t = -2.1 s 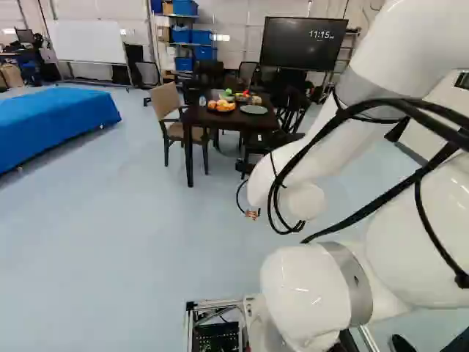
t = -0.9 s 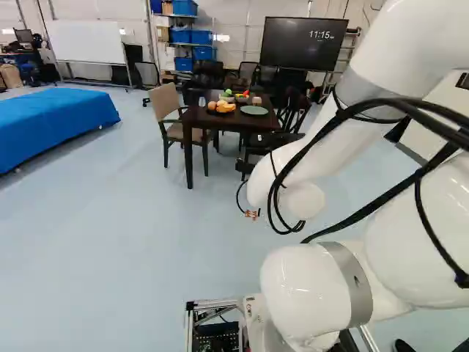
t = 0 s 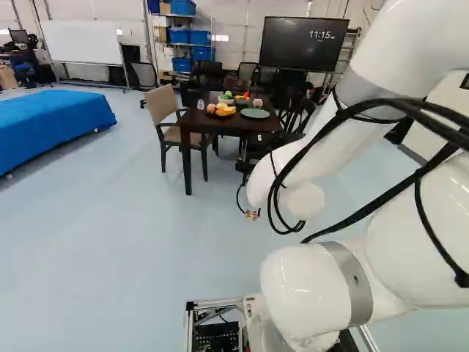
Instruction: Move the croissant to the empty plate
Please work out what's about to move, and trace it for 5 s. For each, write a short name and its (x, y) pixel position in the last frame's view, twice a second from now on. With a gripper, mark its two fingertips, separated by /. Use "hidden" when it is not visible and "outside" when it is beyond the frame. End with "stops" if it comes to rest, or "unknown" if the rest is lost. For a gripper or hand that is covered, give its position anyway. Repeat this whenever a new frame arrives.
golden croissant: (221, 113) (221, 115) (221, 117) (221, 120) (221, 123) (221, 128) (222, 134) (225, 140) (230, 146) (234, 151) (236, 153)

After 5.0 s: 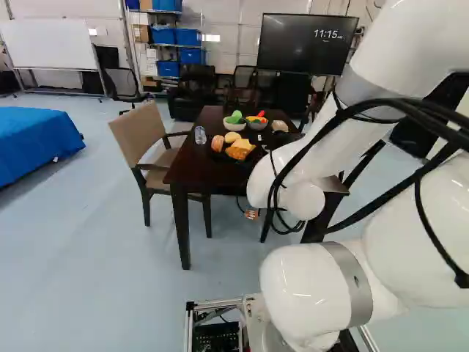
robot's right gripper: (242, 162)/(274, 161) (242, 161)/(274, 161) (239, 149)/(270, 148) (237, 135)/(267, 135) (233, 131)/(262, 131) (230, 132)/(258, 132) (227, 134)/(254, 133) (225, 135)/(252, 133) (225, 136)/(251, 132) (228, 140)/(254, 134) (234, 145)/(260, 137)

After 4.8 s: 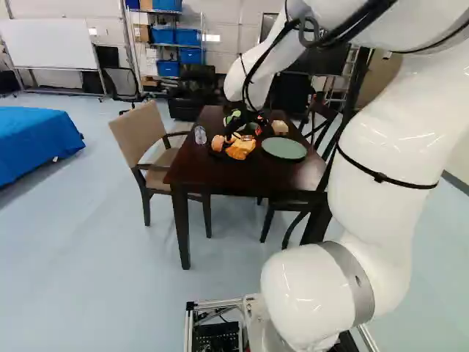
robot's right gripper: (232, 142)/(258, 135) (235, 147)/(261, 139) (230, 144)/(255, 136) (230, 145)/(254, 135) (229, 145)/(252, 135) (227, 146)/(251, 135) (227, 152)/(250, 142) (227, 152)/(249, 142) stops

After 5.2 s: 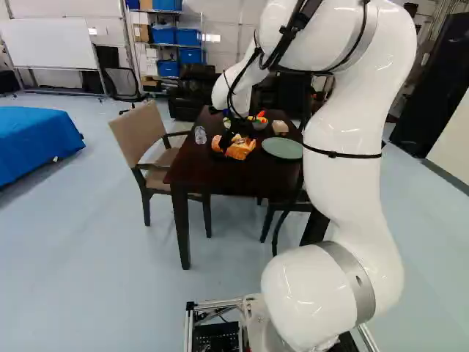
golden croissant: (236, 153) (236, 153) (237, 153) (237, 152) (237, 152) (238, 150) (239, 143) (242, 136) (253, 130) (265, 126) (276, 126)
robot's right gripper: (227, 156)/(248, 146) (229, 156)/(246, 148) (231, 155)/(244, 149) (233, 155)/(243, 150) (233, 155)/(242, 151) (234, 151)/(242, 147) (234, 144)/(243, 140) (238, 137)/(248, 133) (249, 130)/(259, 126) (260, 125)/(270, 122) (270, 125)/(280, 122)

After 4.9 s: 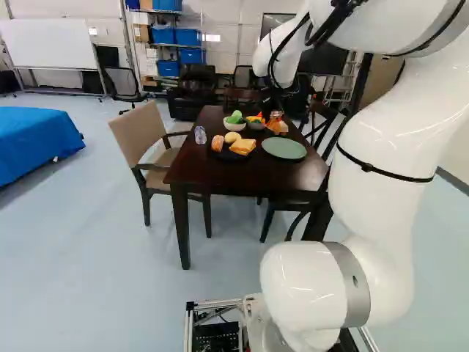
golden croissant: (274, 126) (283, 126) (288, 131) (288, 137) (285, 143) (281, 150) stops
robot's right gripper: (268, 125)/(278, 122) (278, 125)/(288, 123) (285, 131)/(295, 129) (284, 136)/(293, 134) (282, 143)/(292, 141) (278, 146)/(294, 143) (275, 144)/(299, 139) (282, 142)/(308, 137) (287, 142)/(315, 137) (289, 147)/(319, 142) (286, 152)/(317, 147)

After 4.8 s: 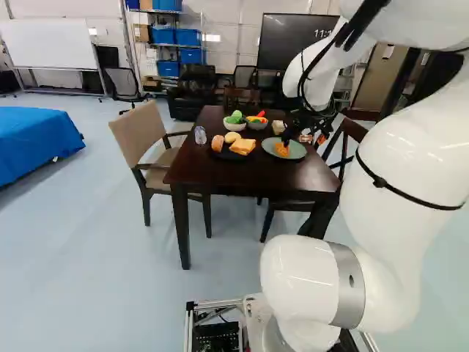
robot's right gripper: (288, 150)/(318, 145) (283, 156)/(315, 149) (281, 158)/(313, 151) (278, 158)/(310, 152) (272, 159)/(303, 153) (263, 160)/(293, 155) (254, 160)/(284, 157) (247, 161)/(277, 159) (244, 161)/(275, 160) stops

